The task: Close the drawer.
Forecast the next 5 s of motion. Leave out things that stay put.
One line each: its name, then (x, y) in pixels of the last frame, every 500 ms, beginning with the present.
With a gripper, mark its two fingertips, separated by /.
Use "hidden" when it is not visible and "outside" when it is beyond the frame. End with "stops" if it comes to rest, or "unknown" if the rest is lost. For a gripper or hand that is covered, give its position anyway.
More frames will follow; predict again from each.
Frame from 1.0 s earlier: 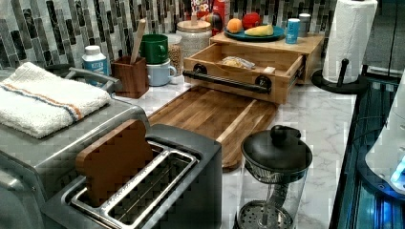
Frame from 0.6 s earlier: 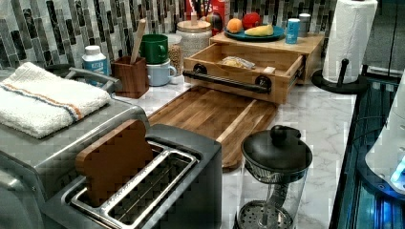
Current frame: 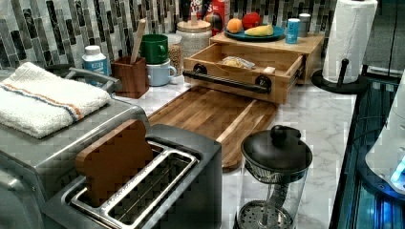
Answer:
wooden drawer with black handle: (241, 73) (241, 73) (241, 73) (241, 73) (241, 73) (242, 72) (246, 69) (251, 65) (256, 62) stops
black robot gripper: (186, 22)/(204, 18) (195, 48)/(215, 39) (199, 70)/(204, 66) (208, 87)/(210, 85) (220, 98)/(222, 97) (229, 102)/(231, 101) (232, 96)/(234, 94) (235, 89)/(237, 87) (243, 79)/(244, 77) (244, 75)/(246, 73) (242, 75)/(244, 73)

